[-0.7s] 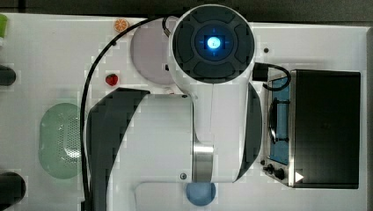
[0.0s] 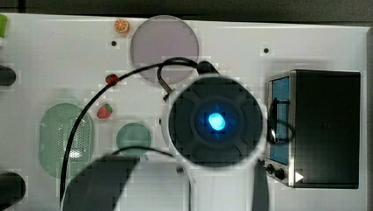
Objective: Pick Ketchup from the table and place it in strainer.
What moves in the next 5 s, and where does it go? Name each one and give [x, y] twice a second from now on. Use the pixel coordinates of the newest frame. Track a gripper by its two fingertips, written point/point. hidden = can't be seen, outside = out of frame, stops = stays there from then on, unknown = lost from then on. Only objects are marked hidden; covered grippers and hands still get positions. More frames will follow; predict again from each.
red ketchup bottle: hidden hidden hidden [174, 118] [174, 118] [174, 117] [174, 117] [175, 117] [158, 115] [126, 120] [75, 137]
gripper: [208, 140]/[180, 107] [202, 118]/[171, 103] [200, 115]/[169, 116] [197, 123]/[169, 127] [193, 127]/[169, 131] [193, 128]/[170, 131] [188, 126]/[172, 128] [193, 134]/[175, 137] [184, 124]/[161, 127] [135, 135]/[113, 137] [83, 147]/[62, 150]

